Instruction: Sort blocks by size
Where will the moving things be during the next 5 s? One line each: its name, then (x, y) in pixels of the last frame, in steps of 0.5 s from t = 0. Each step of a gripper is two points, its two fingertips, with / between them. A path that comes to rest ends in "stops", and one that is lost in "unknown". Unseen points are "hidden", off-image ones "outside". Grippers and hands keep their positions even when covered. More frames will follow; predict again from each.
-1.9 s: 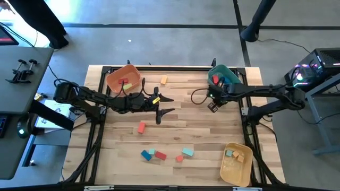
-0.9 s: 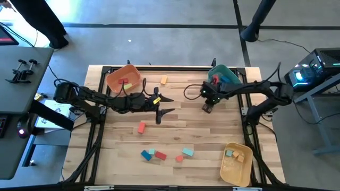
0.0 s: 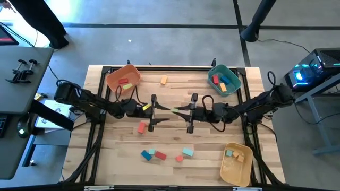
light green rectangular block: (175, 110) (175, 112) hidden hidden hidden hidden hidden hidden hidden (128, 81) (128, 81)
robot's left gripper: (170, 110)/(170, 118) (178, 109)/(178, 117) (179, 110)/(179, 116) (177, 108)/(177, 109) (138, 82)/(139, 83) (126, 81)/(127, 81) (123, 80)/(127, 83) (129, 73)/(134, 77) (154, 87)/(157, 93) (157, 104)/(160, 111) (146, 132)/(149, 139)
robot's right gripper: (173, 111)/(174, 109) (173, 114)/(173, 112) (173, 113)/(174, 111) (175, 113)/(177, 106) (184, 111)/(187, 102) (181, 116)/(183, 108) (181, 116)/(183, 108) (181, 116)/(183, 108) (177, 114)/(180, 106) (170, 116)/(172, 108) (170, 117)/(169, 108)

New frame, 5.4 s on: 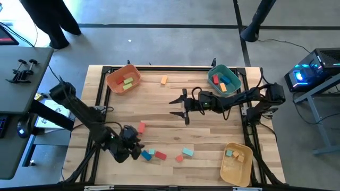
teal cube: (151, 152) (151, 152) (151, 152) hidden hidden hidden (172, 124) stops
robot's left gripper: (141, 141)/(144, 145) (147, 142)/(149, 149) (148, 142)/(147, 153) (152, 143)/(151, 154) (154, 148)/(153, 156) (155, 136)/(155, 139) (174, 122)/(173, 125) (173, 129)/(172, 133) (172, 122)/(172, 125) (177, 122)/(177, 126) (177, 122)/(177, 126)
robot's right gripper: (170, 113)/(169, 104) (177, 110)/(177, 102) (195, 122)/(195, 113) (189, 126)/(189, 116) (187, 128)/(187, 119) (181, 125)/(181, 116) (183, 131)/(180, 126) (178, 135)/(175, 130) (180, 131)/(176, 124) (180, 127)/(176, 122) (178, 128)/(175, 123)

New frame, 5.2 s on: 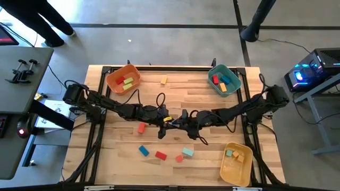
teal cube: (172, 123) (186, 127) (209, 146) hidden hidden hidden hidden (238, 163) stops
robot's left gripper: (177, 122)/(177, 126) (177, 120)/(178, 126) (177, 117)/(178, 124) (178, 117)/(178, 124) (178, 117)/(178, 124) (179, 117)/(179, 124) (178, 124)/(178, 131) (164, 122)/(166, 130) (160, 147)/(159, 155) (164, 153)/(162, 160) (162, 151)/(161, 154)
robot's right gripper: (175, 127)/(173, 124) (178, 126)/(177, 123) (210, 147)/(209, 142) (232, 168)/(234, 165) (237, 165)/(244, 157) (209, 143)/(211, 131) (188, 125)/(193, 114) (181, 126)/(185, 115) (180, 124)/(183, 112) (179, 125)/(182, 113) (180, 128)/(181, 117)

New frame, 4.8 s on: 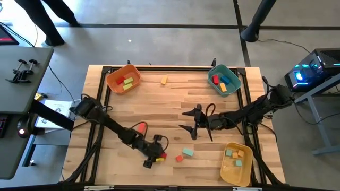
red rectangular block: (161, 155) hidden hidden hidden (126, 86) stops
robot's left gripper: (163, 152)/(162, 157) (160, 129)/(161, 133) (133, 82)/(136, 84) (125, 79)/(129, 82) (128, 77)/(133, 80) (156, 101)/(157, 107) (151, 120)/(150, 128) (152, 121)/(152, 128) (136, 120)/(138, 123) (134, 125)/(139, 129) (136, 126)/(143, 131)
robot's right gripper: (179, 125)/(182, 114) (181, 131)/(182, 119) (181, 131)/(182, 120) (181, 130)/(183, 119) (181, 131)/(183, 120) (181, 130)/(183, 119) (187, 128)/(189, 116) (187, 127)/(190, 116) (187, 124)/(191, 112) stops

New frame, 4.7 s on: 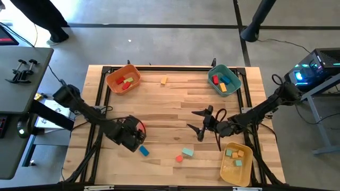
coral rectangular block: (141, 127) (147, 128) (160, 130) (172, 128) (171, 128) (172, 126) (195, 109) hidden hidden hidden hidden
robot's left gripper: (134, 125)/(141, 130) (137, 127)/(142, 132) (159, 131)/(161, 134) (170, 128)/(171, 131) (171, 127)/(172, 131) (171, 125)/(172, 129) (165, 116)/(168, 121) stops
robot's right gripper: (187, 124)/(191, 113) (187, 124)/(191, 113) (187, 136)/(186, 123) (181, 135)/(178, 125) (176, 129)/(170, 124) (176, 126)/(174, 123) (204, 102)/(204, 98) (221, 82)/(225, 79) (221, 76)/(226, 73) (221, 83)/(226, 80) (216, 74)/(219, 71)

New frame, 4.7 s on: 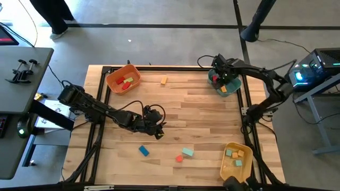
robot's left gripper: (163, 116)/(166, 122) (163, 116)/(166, 122) (163, 120)/(165, 126) (167, 119)/(170, 126) (152, 127)/(152, 134) (142, 152)/(139, 159) (149, 150)/(146, 157) (173, 144)/(171, 152) (184, 156)/(180, 164) (179, 158)/(177, 166) (181, 158)/(177, 164)
robot's right gripper: (220, 85)/(225, 82) (213, 76)/(216, 74) (195, 122)/(195, 119) (189, 138)/(189, 134) (183, 137)/(183, 129) (184, 137)/(183, 128) (184, 137)/(183, 128) (188, 140)/(187, 131) (197, 146)/(196, 137) (195, 155)/(194, 146) (194, 154)/(193, 145)

